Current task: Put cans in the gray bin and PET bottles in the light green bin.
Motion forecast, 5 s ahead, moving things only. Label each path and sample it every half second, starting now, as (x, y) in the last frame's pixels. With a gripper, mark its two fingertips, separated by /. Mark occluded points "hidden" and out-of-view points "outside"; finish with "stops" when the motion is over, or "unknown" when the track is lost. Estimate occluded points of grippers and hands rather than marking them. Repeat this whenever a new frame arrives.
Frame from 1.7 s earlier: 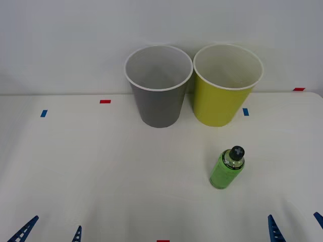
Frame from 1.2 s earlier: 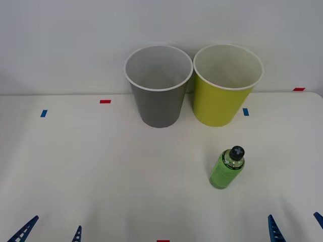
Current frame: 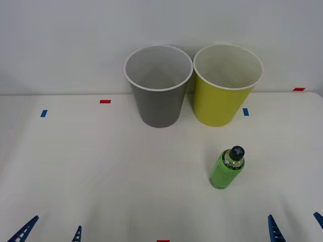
green PET bottle with black cap: (227, 168) (227, 168) (227, 168) (227, 168) (227, 168) (227, 168) (227, 168) (227, 168) (232, 163) (235, 146) (241, 122)
robot's right gripper: (273, 217)/(314, 214) (272, 219)/(313, 217) (256, 216)/(297, 210) (231, 200)/(268, 189) (219, 183)/(253, 172) (210, 169)/(243, 157) (206, 164)/(238, 152) (217, 157)/(227, 154) (223, 153)/(228, 151) (225, 135)/(231, 134) (228, 116)/(234, 115)

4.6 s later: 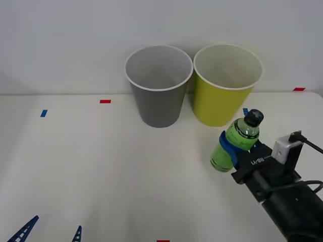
green PET bottle with black cap: (236, 142) (242, 117) (248, 93) (254, 68) (261, 40) (264, 16) (256, 12) (240, 42) (222, 77) (213, 97) (214, 99)
robot's right gripper: (226, 131)/(232, 129) (228, 114)/(235, 112) (242, 104)/(249, 103) (245, 56)/(252, 57) (256, 6)/(264, 7) (258, 2)/(265, 2) (249, 0)/(255, 0) outside outside (239, 38)/(279, 36) (253, 76)/(294, 74)

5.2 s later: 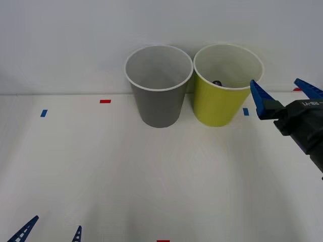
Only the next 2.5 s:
robot's right gripper: (255, 82)/(295, 81) (250, 99)/(292, 94) (248, 137)/(291, 131) (254, 185)/(295, 177) (263, 214)/(306, 208) (268, 224)/(311, 221)

